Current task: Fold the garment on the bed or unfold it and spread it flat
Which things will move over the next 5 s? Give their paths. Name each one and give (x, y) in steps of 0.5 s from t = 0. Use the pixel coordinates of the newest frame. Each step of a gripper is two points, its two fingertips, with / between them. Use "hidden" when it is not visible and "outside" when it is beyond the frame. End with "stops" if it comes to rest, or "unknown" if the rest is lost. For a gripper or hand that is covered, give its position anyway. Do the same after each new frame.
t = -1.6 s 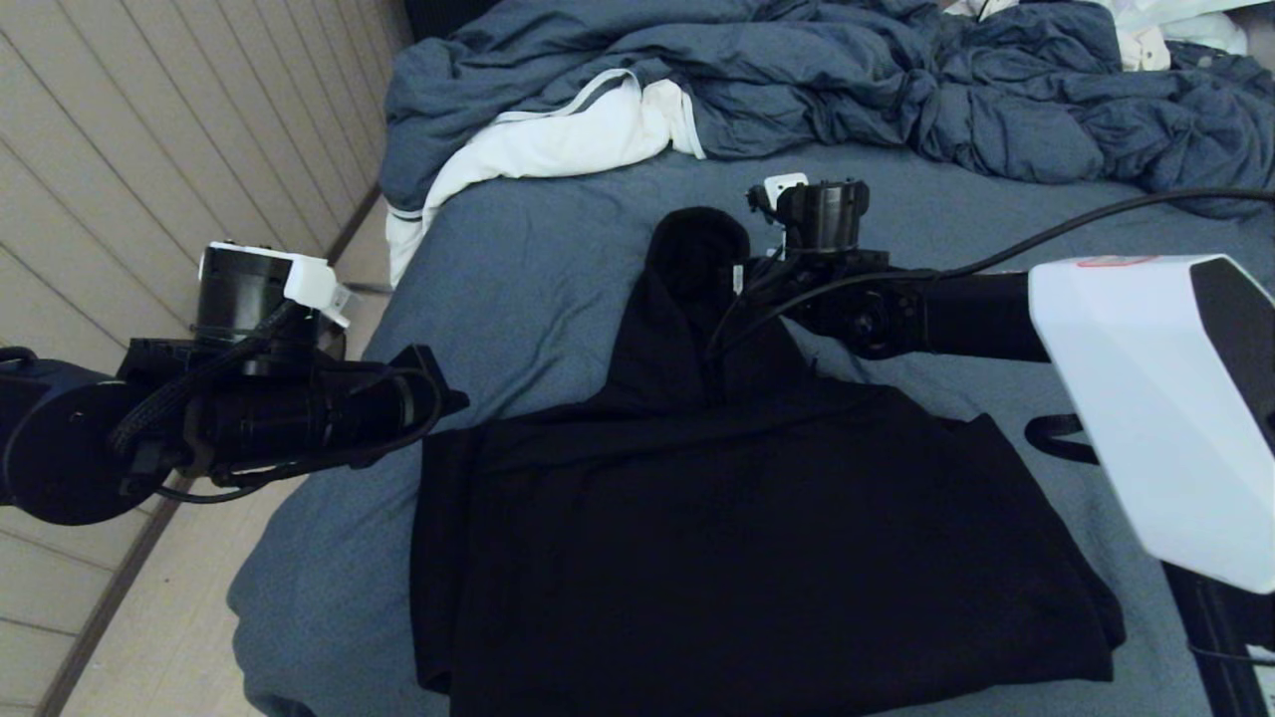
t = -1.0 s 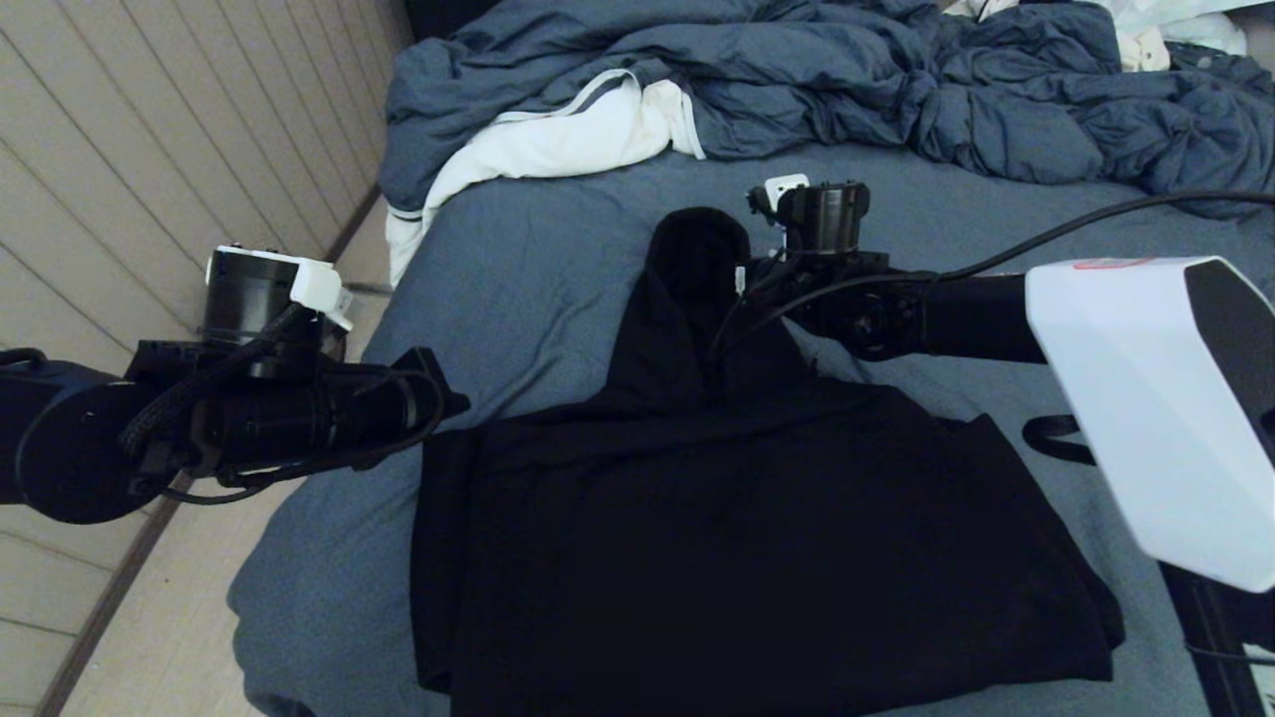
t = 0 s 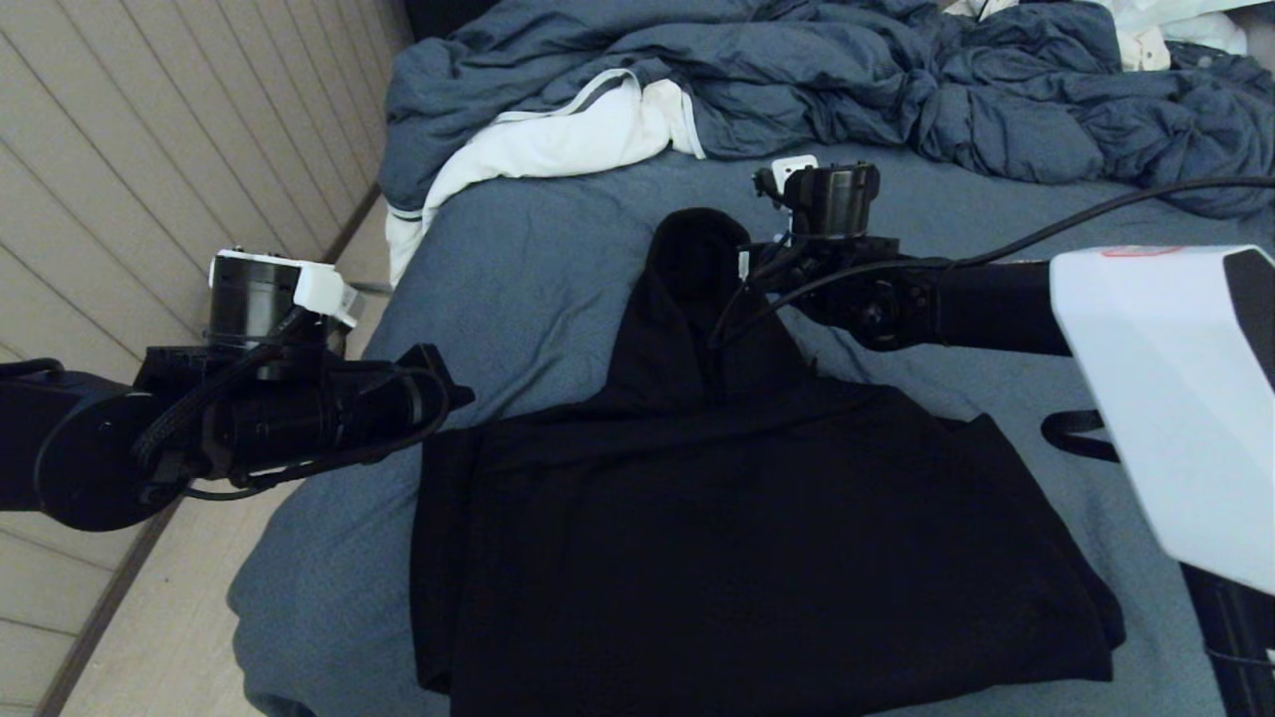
robot's left gripper: (476, 392)/(477, 391) (476, 397)/(477, 396) (479, 401)/(481, 400) (486, 411)/(488, 410) (489, 413)/(490, 411) (491, 417)/(493, 416) (493, 419)/(494, 418) (494, 420)/(496, 419) (497, 418)/(498, 417) (518, 434)/(519, 433) (523, 442)/(524, 441)
robot's right gripper: (775, 246)/(782, 245) (747, 258)/(800, 252) (735, 275)/(803, 267) (729, 290)/(801, 281) (741, 290)/(786, 284) (732, 291)/(796, 282) (728, 291)/(799, 281) (726, 291)/(800, 280) (725, 283)/(802, 273) stops

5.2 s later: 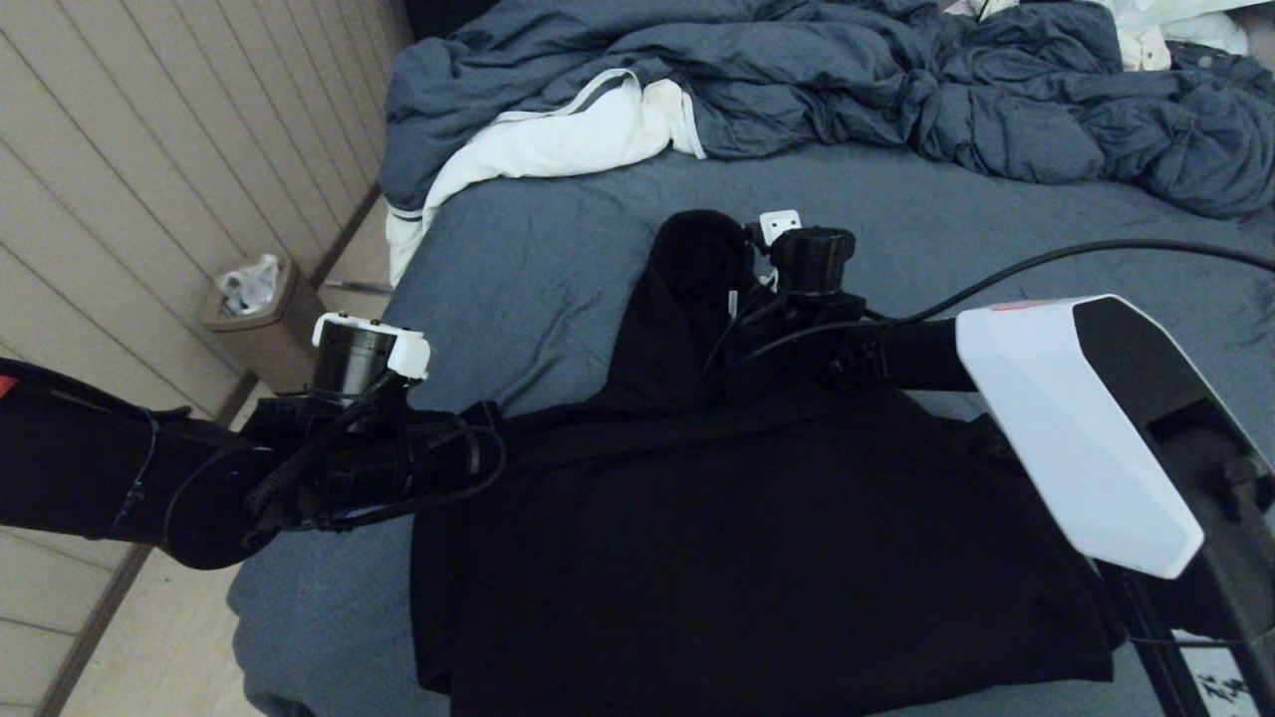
robot's right gripper: (734, 280)/(793, 275) (729, 286)/(787, 281) (724, 284)/(792, 278) (734, 286)/(779, 282) (755, 277)/(759, 277) (757, 264)/(761, 264) (771, 250)/(776, 250) (788, 281)/(793, 281) (809, 335)/(814, 334) (817, 390)/(822, 389) (837, 402)/(842, 401)

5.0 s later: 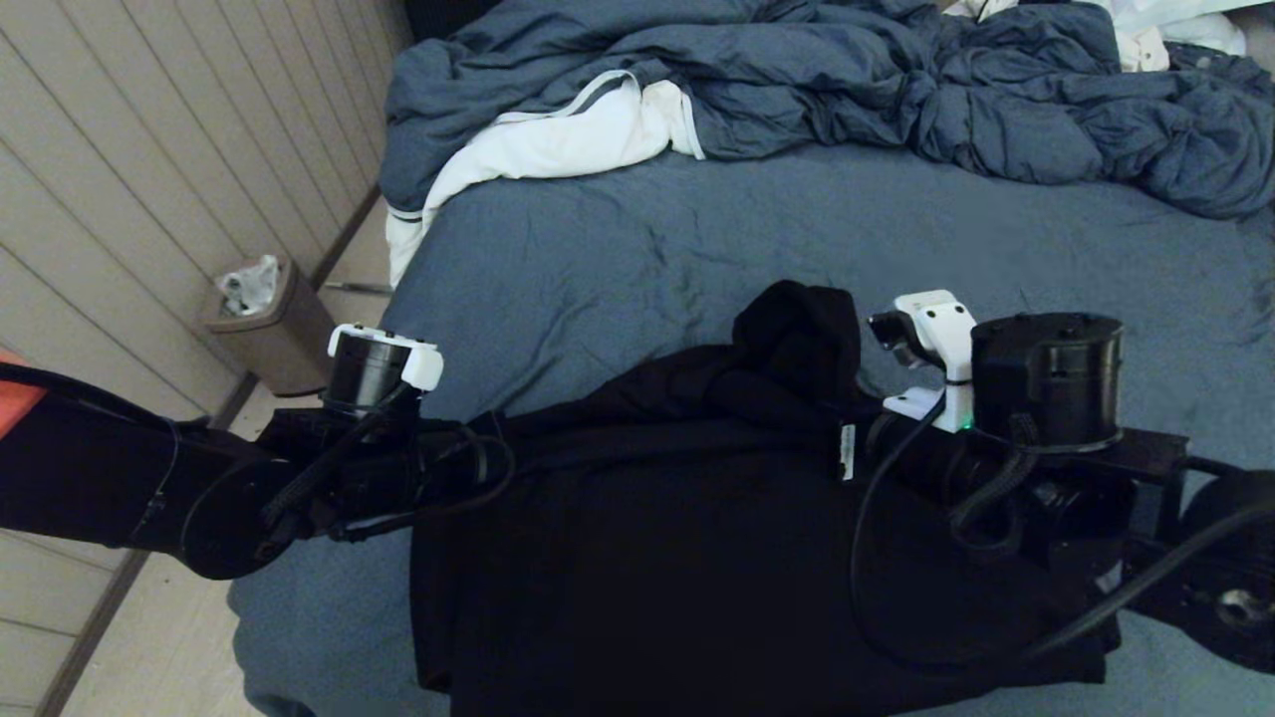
robot's left gripper: (528, 450)/(529, 449) (528, 450)/(529, 449) (528, 451)/(529, 450) (521, 439)/(522, 438) (543, 346)/(545, 345) (636, 345)/(638, 344) (696, 370)/(698, 369) (698, 440)/(700, 439) (683, 471)/(685, 471) (677, 467)/(679, 466) (675, 463)/(677, 463)
robot's right gripper: (837, 402)/(842, 401) (814, 381)/(820, 379) (827, 515)/(832, 512) (800, 544)/(804, 541) (799, 567)/(803, 565) (805, 575)/(809, 573) (802, 580)/(806, 577) (812, 563)/(817, 561) (824, 532)/(829, 530) (853, 514)/(858, 513) (835, 531)/(884, 511)

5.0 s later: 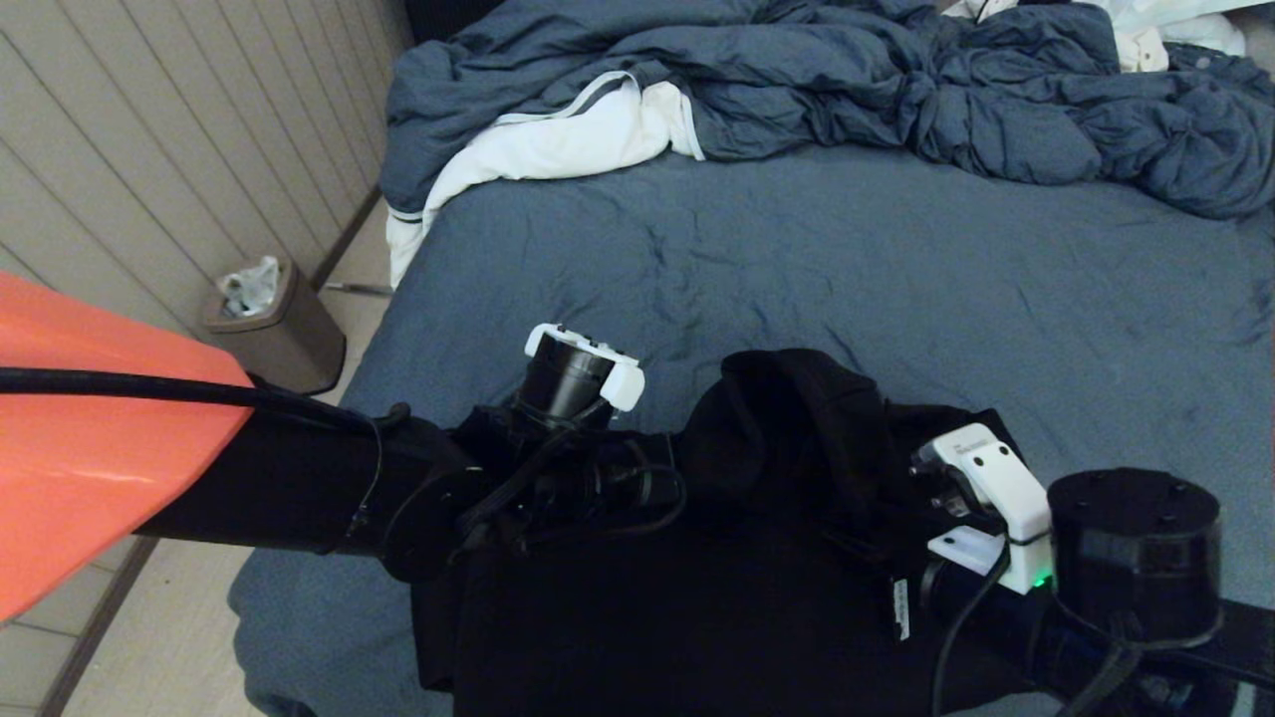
robot's left gripper: (675, 463)/(677, 463) (674, 464)/(676, 463) (676, 460)/(678, 460) (674, 449)/(675, 449) (673, 441)/(675, 441) (651, 408)/(653, 408) (633, 387)/(635, 387) (631, 384)/(633, 383) (629, 377)/(630, 376) (620, 359)/(621, 358) (617, 354)/(619, 353)
robot's right gripper: (835, 531)/(884, 511) (852, 475)/(939, 446) (908, 350)/(974, 339) (869, 301)/(873, 301) (809, 339)/(812, 338) (774, 438)/(778, 437) (795, 584)/(797, 583) (774, 569)/(777, 567) (827, 433)/(830, 431) (754, 454)/(757, 453) (693, 557)/(696, 555)

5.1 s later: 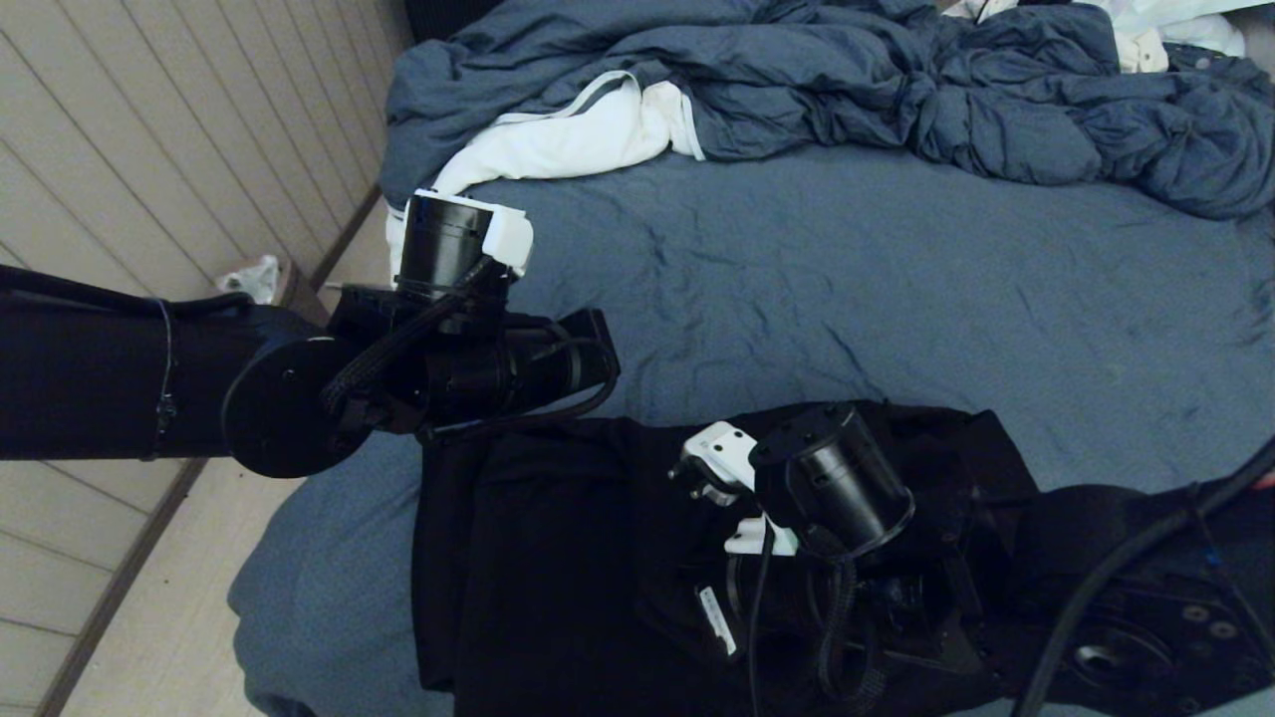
robot's left gripper: (617, 354)/(619, 353) (604, 337)/(606, 336) (504, 319)/(506, 318) (406, 422)/(408, 421) (391, 452)/(392, 451) (399, 472)/(400, 471) (405, 480)/(407, 480) (411, 472)/(413, 471) (411, 475)/(413, 474) (419, 478)/(421, 477) (426, 481)/(428, 480)
robot's right gripper: (694, 564)/(697, 562) (731, 466)/(734, 465) (905, 398)/(908, 397) (995, 423)/(998, 424) (987, 452)/(989, 453) (1016, 489)/(1018, 490) (1047, 491)/(1050, 492) (1056, 493)/(1059, 493) (1064, 505)/(1067, 506) (1071, 504)/(1074, 505) (1110, 493)/(1113, 495)

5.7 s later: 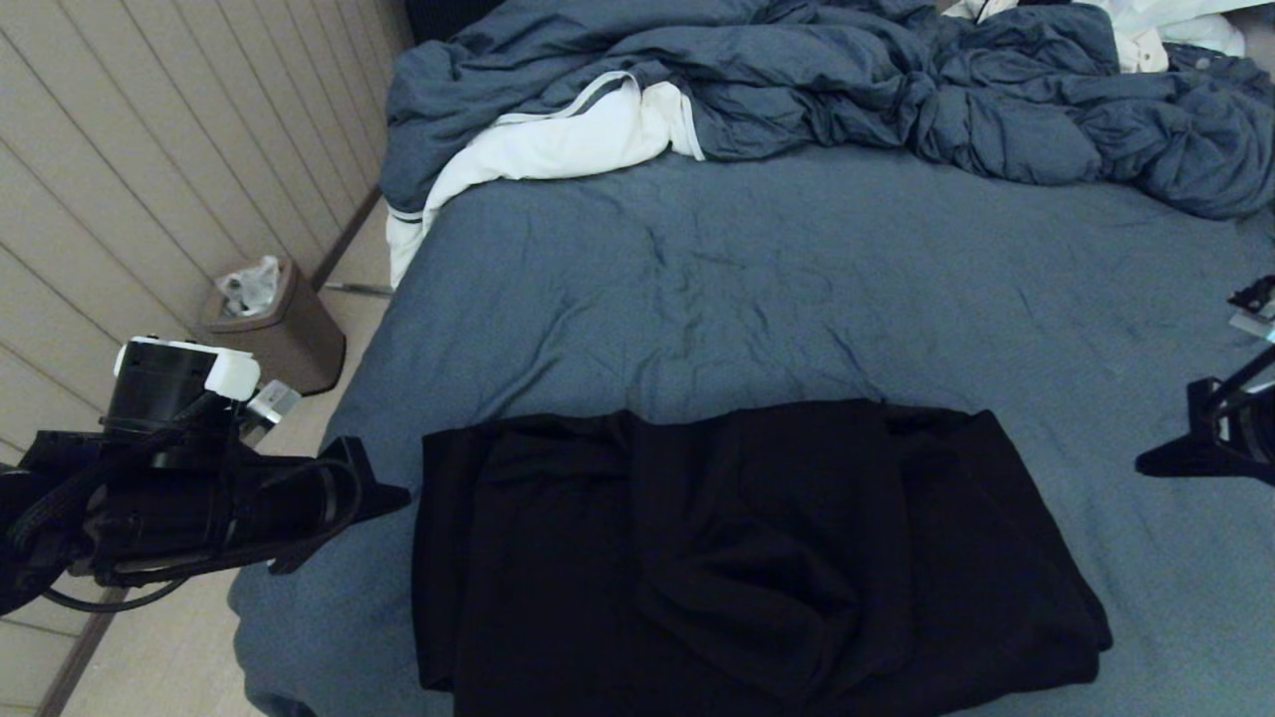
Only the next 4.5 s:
black hoodie: (749, 558) (750, 558) (751, 558) (753, 558) (757, 558) (761, 557) (761, 553) (761, 547) (759, 534) (755, 537)
robot's left gripper: (412, 495)/(413, 494) (402, 540)/(441, 504) (422, 553)/(479, 509) (480, 581)/(548, 534) (502, 573)/(559, 538) (558, 572)/(560, 571) (555, 522)/(557, 521) (537, 452)/(538, 451) (558, 381)/(560, 379) (537, 399)/(538, 397)
robot's right gripper: (1149, 465)/(1152, 467) (1147, 453)/(1150, 454) (1144, 429)/(1147, 431) (1141, 423)/(1145, 424) (1138, 414)/(1141, 415) (1122, 423)/(1125, 424) (1123, 426)/(1126, 427) (1119, 435)/(1122, 436) (1102, 436)/(1105, 437) (1096, 454)/(1099, 455)

